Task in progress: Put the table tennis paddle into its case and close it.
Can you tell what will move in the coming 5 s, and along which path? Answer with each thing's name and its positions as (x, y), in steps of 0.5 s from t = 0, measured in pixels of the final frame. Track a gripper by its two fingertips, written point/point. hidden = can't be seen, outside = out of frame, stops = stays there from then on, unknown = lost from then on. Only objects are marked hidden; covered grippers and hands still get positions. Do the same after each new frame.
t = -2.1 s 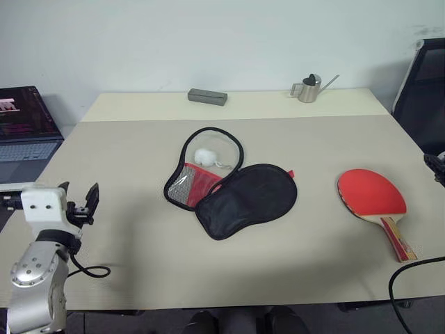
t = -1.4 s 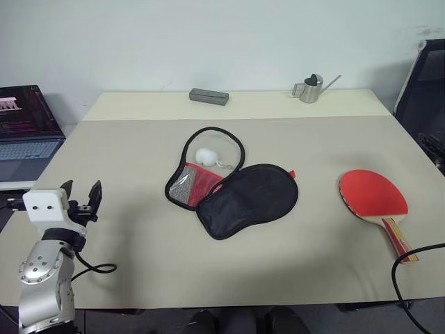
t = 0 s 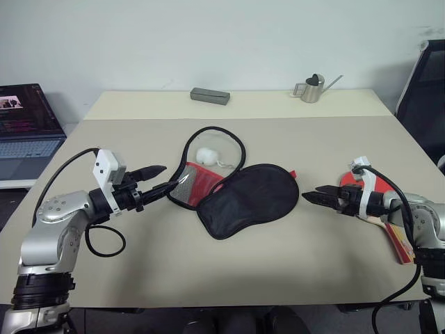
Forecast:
black and red paddle case: (229, 186) (229, 186) (229, 186) (229, 185) (228, 185) (225, 188) (227, 198) (231, 206) (228, 199) stops
left gripper: (166, 168)/(179, 182) (176, 171)/(186, 188) (183, 180)/(190, 198) (186, 184)/(192, 202) (189, 185)/(195, 205) (188, 194)/(193, 215) (185, 206)/(188, 229) (188, 219)/(191, 244) (192, 220)/(195, 245) (197, 213)/(200, 238) (200, 208)/(203, 232)
right gripper: (302, 194)/(315, 189) (291, 209)/(300, 205) (278, 208)/(283, 206) (263, 202)/(268, 203) (258, 208)/(260, 209) (262, 211)/(264, 212) (272, 215)/(274, 216) (283, 212)/(284, 213) (279, 192)/(281, 193) (291, 179)/(295, 178) (292, 189)/(297, 187)

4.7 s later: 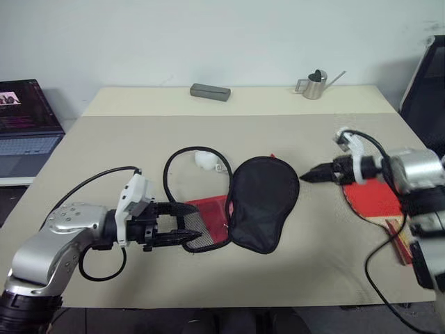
black and red paddle case: (231, 201) (230, 201) (230, 201) (230, 200) (231, 199) (235, 193) (241, 185) stops
left gripper: (199, 209)/(202, 234) (200, 207)/(204, 231) (202, 205)/(205, 228) (202, 204)/(206, 227) (202, 204)/(206, 227) (202, 204)/(206, 227) (202, 205)/(207, 228) (202, 205)/(207, 228) (202, 202)/(207, 225) (198, 172)/(206, 193) (218, 167)/(225, 189)
right gripper: (300, 178)/(303, 176) (288, 197)/(292, 194) (276, 215)/(282, 211) (271, 221)/(276, 218) (270, 217)/(273, 217) (276, 206)/(277, 208) (286, 193)/(288, 195) (286, 193)/(289, 191) (300, 166)/(309, 159) (299, 170)/(308, 163) (353, 179)/(366, 170)

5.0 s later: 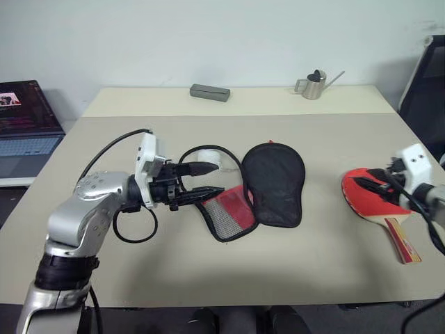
red table tennis paddle: (378, 206) (378, 206) (378, 206) (378, 206) (373, 206) (356, 190) (329, 179) (299, 179) (275, 178) stops
left gripper: (218, 167)/(225, 189) (230, 174)/(233, 197) (241, 182)/(241, 206) (245, 185)/(244, 210) (239, 185)/(240, 208) (221, 181)/(224, 204) (210, 180)/(214, 201) (209, 180)/(213, 201) (207, 180)/(213, 201) (207, 179)/(213, 200) (212, 181)/(217, 202)
right gripper: (353, 179)/(366, 170) (363, 197)/(380, 189) (372, 216)/(394, 208) (374, 228)/(399, 220) (374, 229)/(393, 224) (362, 211)/(374, 207) (335, 200)/(346, 196) (305, 198)/(316, 194) (281, 197)/(291, 193) (275, 189)/(291, 183) (298, 195)/(311, 186)

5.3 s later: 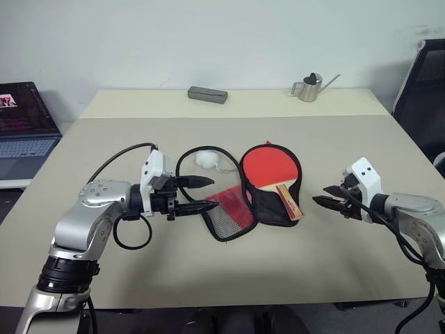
black and red paddle case: (241, 188) (241, 188) (241, 188) (241, 188) (240, 187) (240, 187) (240, 187) (241, 187) (243, 186) (255, 180) (270, 178)
left gripper: (214, 182)/(219, 203) (218, 184)/(222, 206) (218, 184)/(222, 207) (218, 185)/(222, 207) (216, 185)/(221, 207) (202, 179)/(209, 199) (168, 166)/(181, 180) (164, 171)/(178, 182) (182, 168)/(196, 177) (219, 160)/(230, 173) (255, 159)/(265, 174)
right gripper: (312, 198)/(323, 189) (309, 212)/(314, 209) (305, 209)/(310, 207) (296, 213)/(301, 210) (290, 215)/(294, 211) (300, 205)/(303, 200) (294, 182)/(299, 175) (298, 167)/(301, 158) (301, 161)/(303, 151) (317, 159)/(320, 149) (331, 166)/(334, 156)

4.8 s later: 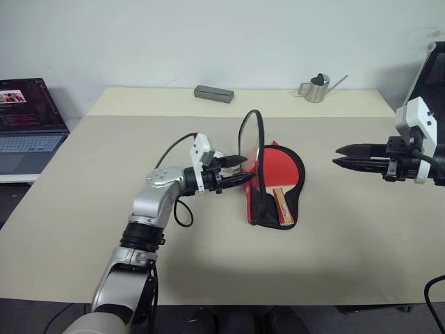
red table tennis paddle: (272, 178) (272, 178) (272, 178) (272, 178) (272, 178) (269, 178) (266, 178) (262, 186) (263, 211) (264, 227) (264, 232)
black and red paddle case: (269, 176) (272, 182) (273, 184) (273, 184) (272, 184) (269, 183) (266, 183) (263, 191) (264, 217) (264, 235) (265, 240)
white zipper charm: (211, 157) (211, 157) (211, 157) (211, 157) (211, 157) (209, 158) (207, 158) (207, 158) (215, 168) (224, 176) (226, 177)
left gripper: (247, 159)/(256, 174) (268, 159)/(278, 174) (244, 160)/(252, 177) (213, 161)/(221, 179) (206, 161)/(215, 178) (204, 161)/(213, 178) (198, 169)/(207, 186) (201, 199)/(206, 219) (208, 229)/(211, 252) (212, 234)/(214, 258) (215, 232)/(216, 257)
right gripper: (332, 161)/(335, 151) (328, 173)/(332, 163) (311, 185)/(322, 174) (292, 190)/(303, 184) (283, 195)/(289, 193) (278, 194)/(282, 194) (277, 193)/(280, 194) (274, 202)/(277, 203) (279, 228)/(281, 230) (281, 245)/(284, 247) (283, 254)/(285, 254)

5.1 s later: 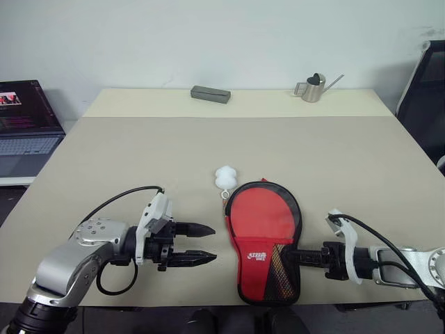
white zipper charm: (226, 177) (227, 177) (229, 177) (228, 177) (227, 177) (225, 177) (226, 177) (228, 175) (234, 170) (229, 175) (236, 163)
left gripper: (216, 232)/(217, 256) (207, 212)/(213, 232) (198, 192)/(209, 208) (202, 177)/(214, 190) (215, 163)/(227, 173) (220, 164)/(237, 177) (222, 170)/(242, 184) (226, 170)/(240, 180) (236, 166)/(245, 173) (229, 171)/(237, 178) (236, 160)/(243, 165)
right gripper: (284, 256)/(286, 255) (270, 238)/(276, 225) (256, 221)/(267, 195) (246, 223)/(257, 196) (243, 223)/(254, 199) (240, 223)/(251, 199) (238, 223)/(250, 200) (240, 225)/(253, 203) (240, 228)/(253, 205) (233, 226)/(249, 205) (232, 227)/(249, 205)

